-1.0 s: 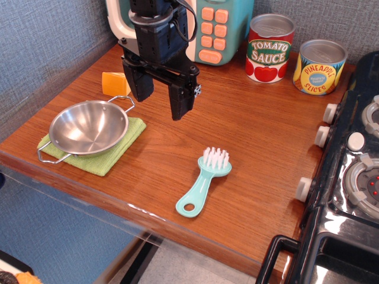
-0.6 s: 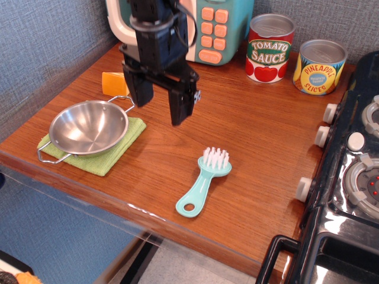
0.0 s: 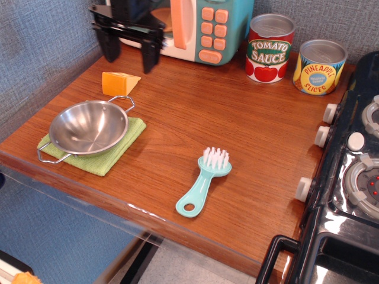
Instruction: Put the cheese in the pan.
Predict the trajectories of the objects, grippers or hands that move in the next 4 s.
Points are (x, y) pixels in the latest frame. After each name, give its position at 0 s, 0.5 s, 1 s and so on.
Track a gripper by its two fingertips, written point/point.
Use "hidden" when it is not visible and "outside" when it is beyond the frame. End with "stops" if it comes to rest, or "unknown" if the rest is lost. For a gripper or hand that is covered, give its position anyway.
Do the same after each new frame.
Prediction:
orange cheese wedge: (119, 83) (119, 83) (119, 83) (123, 71) (124, 10) (85, 93) (83, 124) (86, 122) (95, 138)
black robot gripper: (111, 61)/(147, 72) (98, 73)/(133, 81) (99, 86)/(133, 92) (109, 78)/(138, 83) (107, 19)/(142, 24) (67, 101)/(105, 110) (66, 130)/(102, 141) (66, 123)/(103, 136) (65, 119)/(105, 133)

